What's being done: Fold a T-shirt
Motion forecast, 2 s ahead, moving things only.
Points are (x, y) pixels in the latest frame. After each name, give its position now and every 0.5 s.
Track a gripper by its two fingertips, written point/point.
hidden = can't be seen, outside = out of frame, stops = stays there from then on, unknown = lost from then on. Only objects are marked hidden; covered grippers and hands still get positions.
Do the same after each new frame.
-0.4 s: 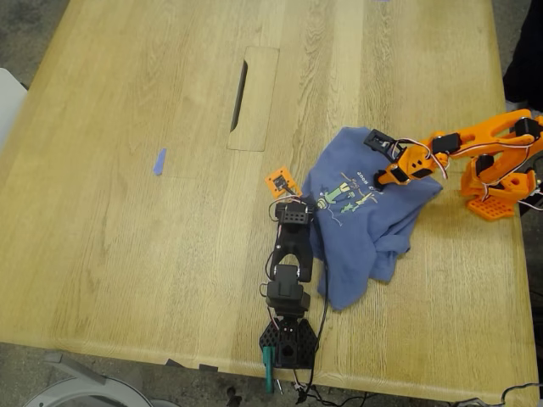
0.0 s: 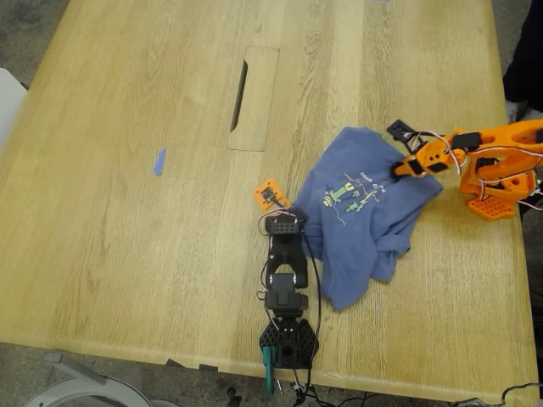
left gripper: (291, 217)/(288, 219) (278, 221)/(276, 223) (266, 226)/(262, 229) (235, 279)/(234, 283) (205, 332)/(206, 337)
right gripper: (392, 177)/(390, 174) (418, 171)/(417, 167) (428, 148)/(428, 142) outside outside

